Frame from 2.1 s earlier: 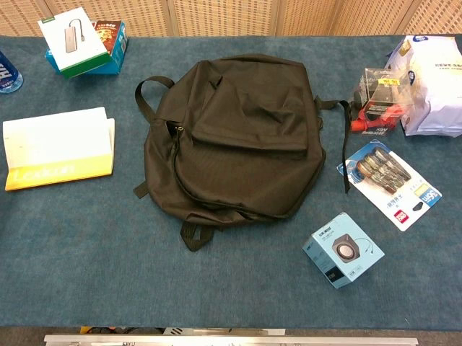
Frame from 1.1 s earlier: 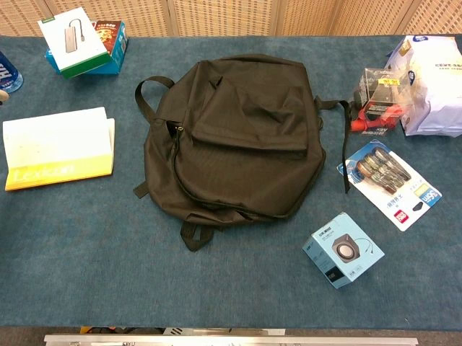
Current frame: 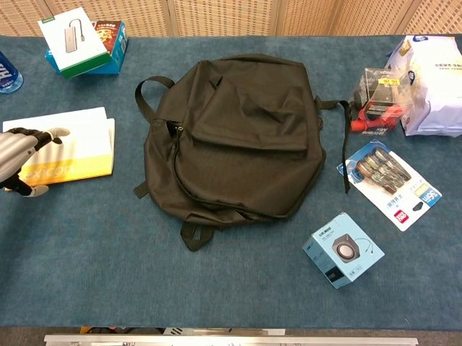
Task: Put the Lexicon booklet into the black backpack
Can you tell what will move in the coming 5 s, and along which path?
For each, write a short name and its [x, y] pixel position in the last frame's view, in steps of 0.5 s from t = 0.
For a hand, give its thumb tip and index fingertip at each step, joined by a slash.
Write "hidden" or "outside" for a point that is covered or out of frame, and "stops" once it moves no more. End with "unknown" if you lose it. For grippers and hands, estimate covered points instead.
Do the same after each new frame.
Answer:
white and yellow Lexicon booklet: [59, 149] [62, 151] [62, 152] [64, 146] [65, 128] [62, 120] [62, 116] [61, 108] [61, 97] [60, 94] [56, 94]
left robot hand: [48, 188]/[70, 133] [50, 189]/[70, 133] [51, 186]/[69, 133] [53, 175]/[68, 134] [53, 146]/[60, 131] [46, 141]/[47, 134] [43, 134]/[42, 128] [39, 123]/[37, 118] [33, 113]/[30, 107] [26, 112]/[22, 106] [15, 113]/[11, 106]
right robot hand: outside outside outside outside outside outside outside outside outside [347, 152]/[323, 101] [252, 203]/[221, 153]

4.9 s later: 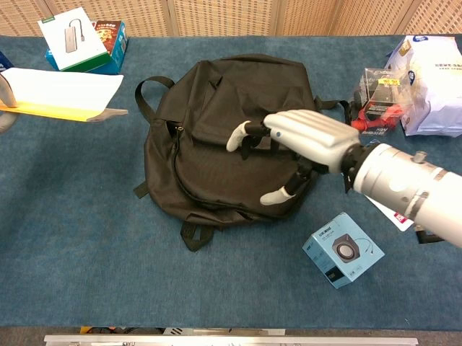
white and yellow Lexicon booklet: [56, 94] [53, 94] [52, 94] [51, 92] [50, 92] [56, 91] [73, 99] [102, 106] [132, 120] [145, 123] [158, 112]
black backpack: [233, 141] [233, 141] [233, 141] [233, 141] [232, 140] [225, 134] [210, 122] [188, 114] [179, 114] stops
left robot hand: [17, 113]/[13, 107] [10, 114]/[6, 106] [7, 114]/[3, 106] [8, 112]/[3, 104] [7, 111]/[3, 103] [9, 108]/[5, 100] [17, 111]/[13, 103] [49, 114]/[46, 106] [87, 124]/[86, 116] [100, 127]/[98, 118] [123, 115]/[120, 108]
right robot hand: [261, 200]/[230, 149] [225, 212]/[196, 163] [224, 213]/[199, 166] [237, 178]/[212, 148] [237, 154]/[219, 128] [223, 108]/[209, 76] [197, 63]/[187, 28] [168, 38]/[160, 6] [146, 36]/[143, 5] [145, 32]/[143, 2] [143, 31]/[140, 2]

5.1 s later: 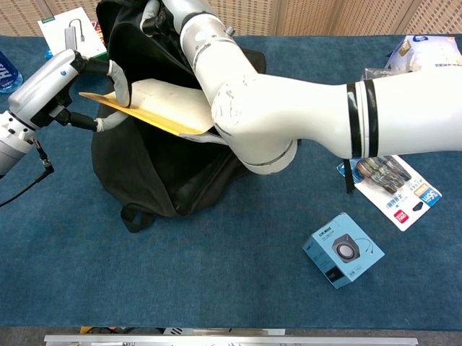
white and yellow Lexicon booklet: [160, 110] [151, 106] [153, 106] [160, 108] [166, 115] [173, 120] [174, 120] [171, 120] [167, 126] [163, 132] [166, 133]
black backpack: [178, 112] [170, 110] stops
left robot hand: [127, 113]/[124, 106] [120, 115]/[117, 109] [124, 117]/[121, 110] [131, 119]/[129, 113] [141, 124]/[139, 117] [152, 129]/[152, 121] [151, 132]/[158, 110] [156, 134]/[145, 75] [145, 141]/[135, 72] [128, 149]/[132, 74] [131, 154]/[138, 80]
right robot hand: [143, 31]/[140, 1] [136, 26]/[134, 0] [135, 26]/[133, 0] [133, 25]/[131, 0] [129, 24]/[129, 0] [131, 25]/[129, 0] [131, 24]/[130, 0] [131, 24]/[131, 0] [136, 22]/[135, 0] [139, 24]/[137, 0] [139, 26]/[138, 0]

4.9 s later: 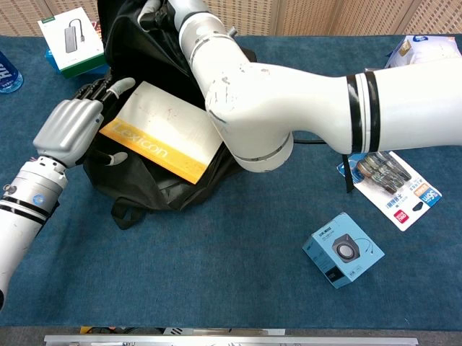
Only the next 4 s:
white and yellow Lexicon booklet: [163, 132] [176, 136] [175, 135] [174, 134] [175, 135] hidden hidden hidden hidden
black backpack: [170, 107] [171, 108] [171, 108] [171, 111] [173, 121] [175, 126] stops
left robot hand: [127, 155]/[134, 81] [146, 148]/[155, 76] [132, 152]/[138, 78] [87, 149]/[83, 70] [43, 141]/[28, 58] [22, 134]/[2, 48] outside outside outside
right robot hand: [140, 24]/[139, 0] [136, 31]/[134, 1] [140, 28]/[139, 0] [147, 37]/[148, 5] [144, 63]/[148, 18] [184, 64]/[180, 23] [251, 40]/[239, 29] outside outside

